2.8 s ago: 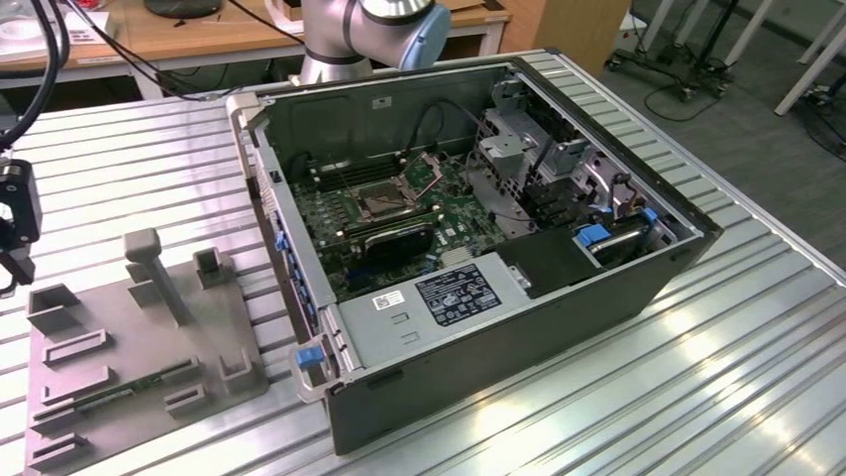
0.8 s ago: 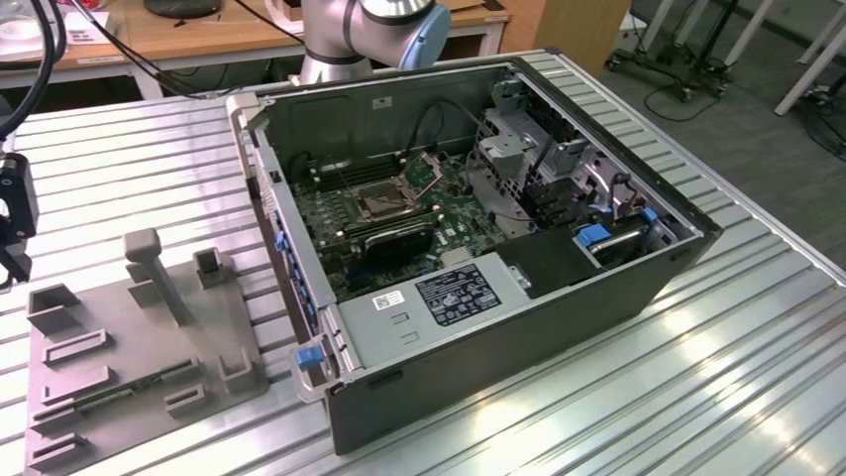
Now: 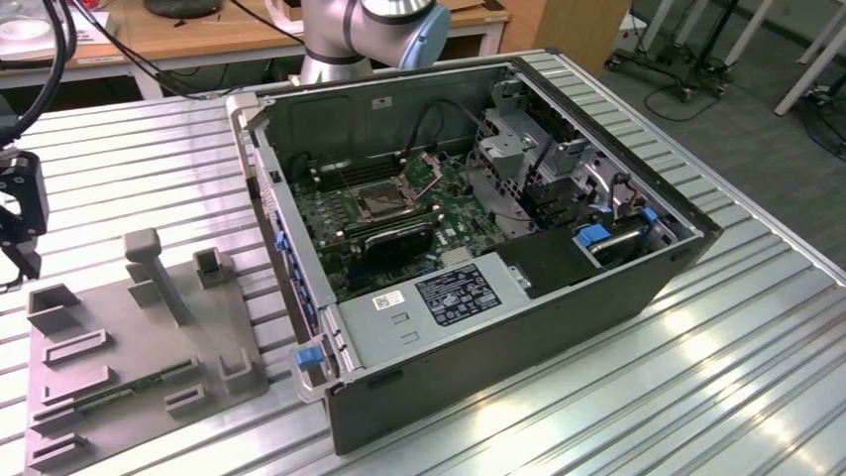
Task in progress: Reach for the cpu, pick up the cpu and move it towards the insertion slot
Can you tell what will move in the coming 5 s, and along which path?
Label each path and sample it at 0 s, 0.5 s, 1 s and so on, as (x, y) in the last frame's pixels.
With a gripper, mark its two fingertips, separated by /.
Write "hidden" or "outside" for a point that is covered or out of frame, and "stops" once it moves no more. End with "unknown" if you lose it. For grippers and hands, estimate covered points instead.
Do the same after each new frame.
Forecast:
square silver CPU chip: (0, 272) (0, 269) (0, 266) hidden hidden hidden (0, 239) (0, 238) (0, 236) stops
gripper: (183, 295)/(128, 303) (184, 295)/(130, 302) (182, 290)/(127, 297) (179, 283)/(122, 290) (175, 276)/(118, 283) (174, 271)/(115, 278) (181, 270)/(124, 277) (190, 269)/(133, 276) (196, 269)/(139, 275) (203, 268)/(146, 275) (209, 267)/(153, 274)

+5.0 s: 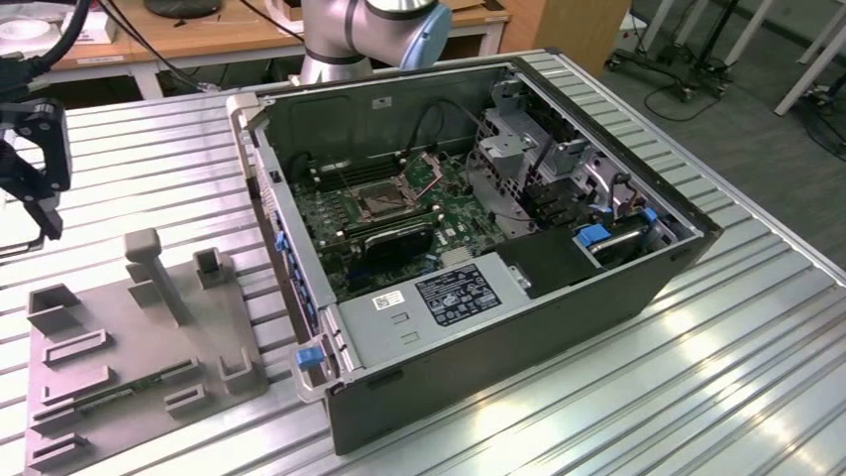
square silver CPU chip: (5, 233) (13, 232) (20, 231) (28, 229) (34, 229) (40, 228) (46, 226) (51, 225) (56, 225) (60, 224) (63, 223)
gripper: (209, 267)/(153, 274) (215, 267)/(159, 273) (221, 266)/(165, 272) (226, 265)/(171, 272) (230, 265)/(175, 271) (234, 264)/(180, 270) (239, 263)/(185, 270) (243, 263)/(189, 269) (247, 262)/(193, 269) stops

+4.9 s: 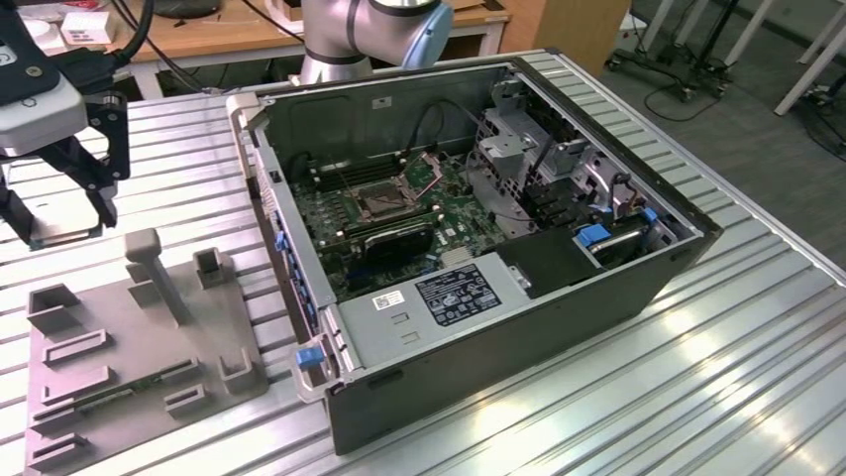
square silver CPU chip: (63, 223) (63, 223) (65, 223) (73, 221) (82, 219) (90, 217) (97, 216) (103, 214) (109, 212) (115, 212) (120, 210)
gripper: (252, 262)/(198, 268) (252, 262)/(199, 268) (253, 262)/(199, 268) (259, 261)/(206, 267) (266, 260)/(213, 266) (272, 259)/(219, 265) (276, 259)/(224, 265) (281, 258)/(229, 264) (285, 257)/(234, 263) (290, 257)/(238, 263) (293, 256)/(242, 262)

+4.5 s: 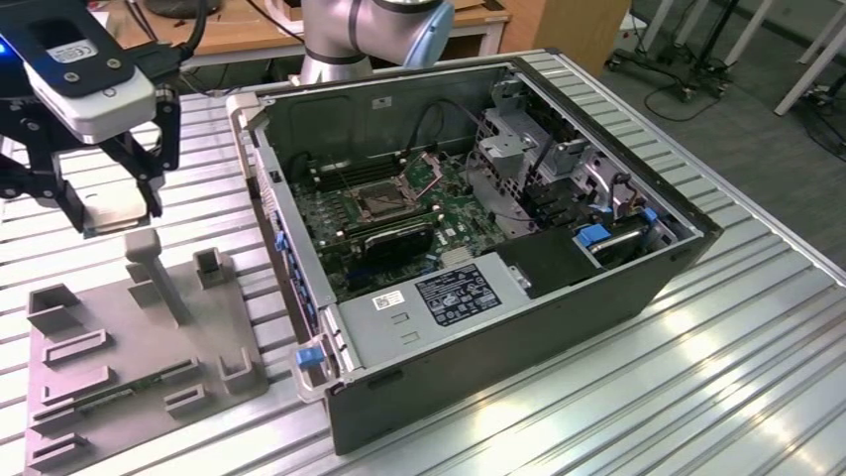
square silver CPU chip: (115, 212) (120, 210) (126, 209) (131, 208) (136, 206) (143, 205) (149, 204) (156, 202) (163, 201) (168, 200) (173, 199)
gripper: (290, 257)/(238, 263) (293, 256)/(242, 262) (298, 256)/(246, 262) (302, 255)/(251, 261) (307, 254)/(256, 261) (311, 254)/(261, 260) (316, 253)/(266, 259) (321, 253)/(271, 258) (326, 252)/(276, 258) (330, 251)/(281, 257) (334, 251)/(285, 257)

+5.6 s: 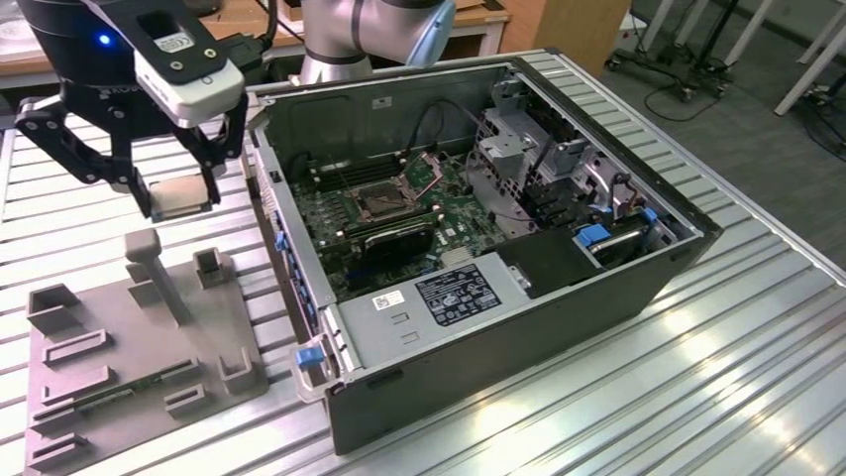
square silver CPU chip: (178, 197) (183, 196) (187, 195) (189, 194) (189, 194) (189, 194) (190, 194) (194, 193) (198, 193) stops
gripper: (339, 250)/(291, 256) (344, 250)/(295, 255) (347, 249)/(299, 255) (348, 249)/(300, 255) (348, 249)/(300, 255) (348, 249)/(300, 255) (348, 249)/(300, 255) (352, 249)/(304, 254) (356, 248)/(308, 254) stops

